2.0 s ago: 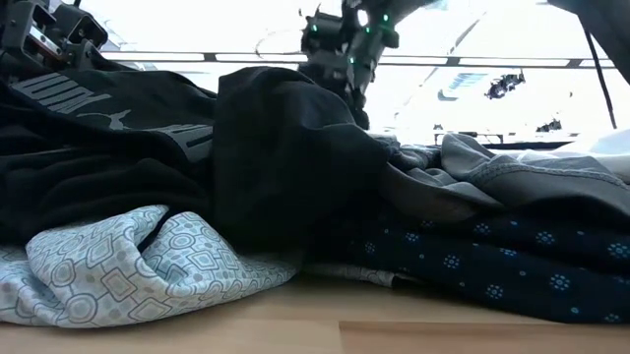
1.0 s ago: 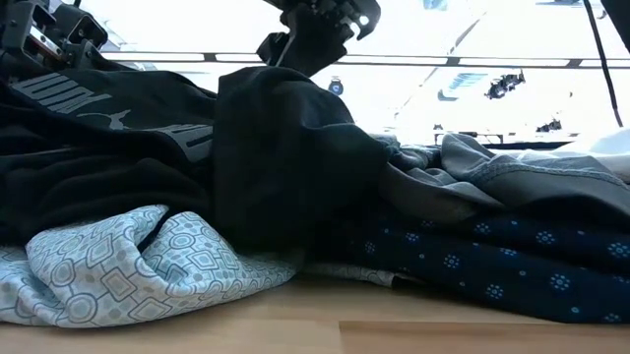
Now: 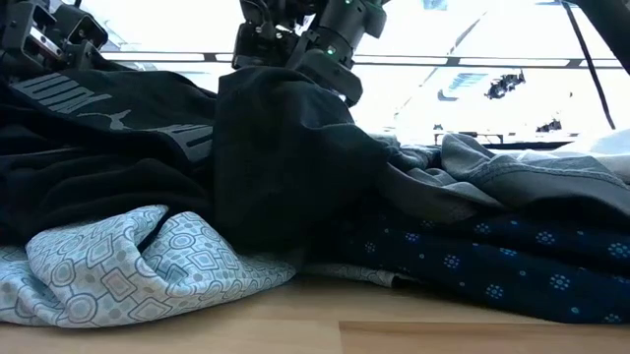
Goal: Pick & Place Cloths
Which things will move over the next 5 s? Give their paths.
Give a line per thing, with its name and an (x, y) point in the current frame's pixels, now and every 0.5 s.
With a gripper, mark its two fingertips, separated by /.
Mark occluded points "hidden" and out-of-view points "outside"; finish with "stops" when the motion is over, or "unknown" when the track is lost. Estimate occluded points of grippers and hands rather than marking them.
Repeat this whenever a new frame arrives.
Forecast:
light grey sock: hidden hidden (285, 61) (297, 68) (317, 81) (332, 104) hidden hidden hidden hidden hidden
robot's right gripper: (268, 169)/(262, 170) (272, 117)/(272, 118) (289, 35)/(289, 35) (292, 20)/(292, 20) (318, 48)/(318, 48) (328, 91)/(328, 91) (309, 143)/(309, 143) (298, 178)/(298, 178) (287, 167)/(295, 171) (319, 151)/(331, 154) (344, 163)/(344, 163)

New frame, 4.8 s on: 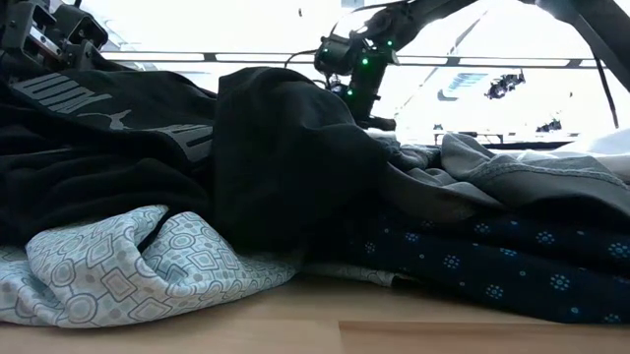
white cloth: (374, 144) (374, 144) (374, 144) (374, 144) (374, 144) (374, 144) (374, 144) (374, 144) (374, 145) (373, 148) (363, 138)
robot's right gripper: (340, 160)/(341, 160) (347, 166)/(347, 166) (313, 177)/(313, 177) (311, 162)/(311, 162) (339, 129)/(339, 129) (356, 113)/(356, 113) (362, 88)/(358, 95) (358, 113)/(341, 128) (366, 149)/(347, 162) (354, 173)/(348, 176) (353, 153)/(353, 153)

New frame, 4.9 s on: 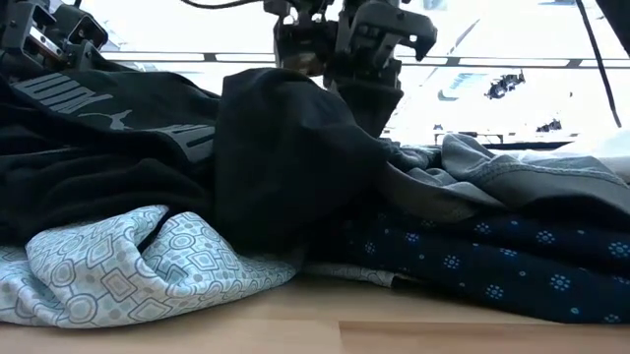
white cloth: (372, 149) (326, 90) (304, 69) hidden hidden hidden hidden hidden hidden hidden hidden
robot's right gripper: (356, 169)/(356, 170) (325, 61)/(325, 61) (315, 18)/(315, 18) (306, 36)/(306, 36) (300, 85)/(300, 85) (313, 131)/(313, 131) (329, 146)/(329, 146) (334, 173)/(334, 173) (328, 157)/(340, 160) (329, 141)/(337, 143) (310, 141)/(310, 141)

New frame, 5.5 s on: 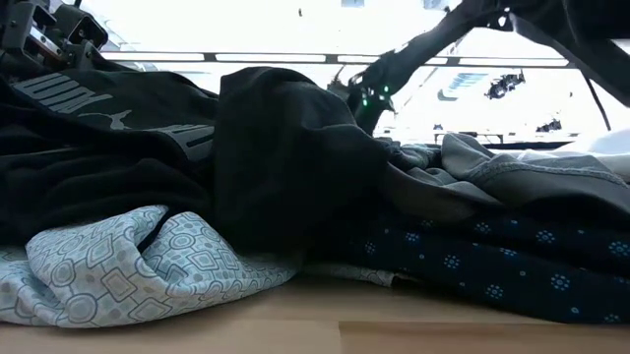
dark grey garment: (505, 183) (505, 183) (505, 183) (505, 183) (505, 183) (505, 183) (505, 183) (505, 183) (470, 162) (425, 137) (363, 108)
robot's left gripper: (153, 66)/(152, 65) (153, 66)/(152, 65) (153, 66)/(152, 65) (153, 66)/(152, 65) (153, 66)/(152, 65) (153, 66)/(152, 65) (153, 65)/(152, 64) (153, 66)/(152, 65) (153, 65)/(153, 63) (153, 30)/(152, 29) (162, 33)/(161, 32)
robot's right gripper: (326, 193)/(326, 193) (326, 184)/(326, 184) (320, 144)/(322, 146) (387, 110)/(392, 116) (410, 79)/(409, 88) (428, 129)/(424, 135) (440, 155)/(434, 161) (435, 164)/(431, 168) (396, 144)/(396, 144) (328, 56)/(328, 56) outside

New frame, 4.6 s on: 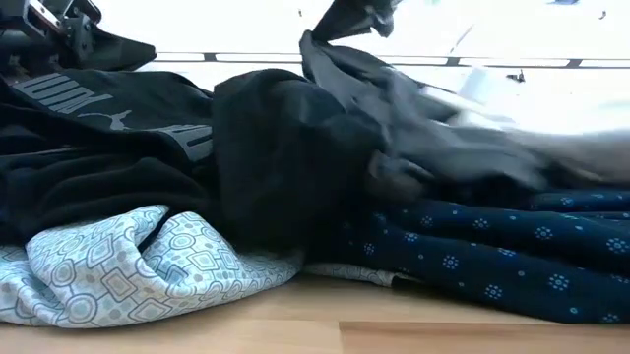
dark grey garment: (413, 130) (345, 100) (357, 126) hidden hidden hidden hidden hidden hidden (277, 81) (275, 70)
robot's left gripper: (156, 28)/(155, 26) (165, 41)/(164, 39) (168, 55)/(167, 54) (167, 57)/(167, 56) (167, 61)/(166, 60) (167, 61)/(166, 60) (165, 70)/(164, 69) (171, 76)/(170, 75) (175, 59)/(175, 58) (184, 35)/(180, 28) (199, 28)/(197, 3)
robot's right gripper: (310, 40)/(310, 40) outside (360, 72)/(360, 72) (356, 112)/(355, 124) (326, 186)/(325, 189) (312, 200)/(318, 206) (324, 251)/(325, 252) (297, 215)/(297, 215) (276, 71)/(276, 71) (273, 22)/(273, 23) outside

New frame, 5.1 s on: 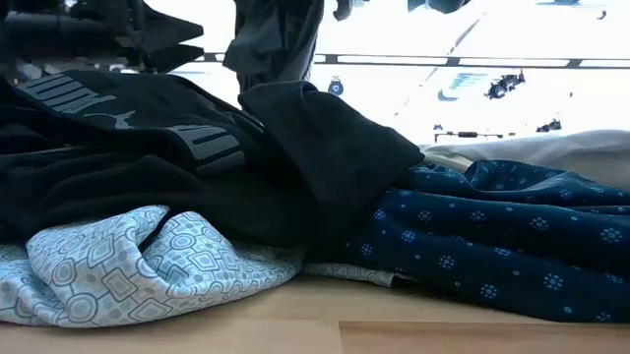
dark grey garment: (275, 69) (276, 70) (277, 71) (272, 72) (253, 75) hidden hidden hidden hidden hidden hidden
robot's left gripper: (204, 27)/(204, 3) (253, 11)/outside outside (285, 6)/outside outside outside (196, 7)/(196, 7) (181, 62)/(181, 63) (178, 97)/(178, 97) (174, 138)/(175, 138) (171, 143)/(178, 145)
robot's right gripper: outside outside outside outside outside outside outside/(304, 2) outside/(304, 4) outside/(302, 12) stops

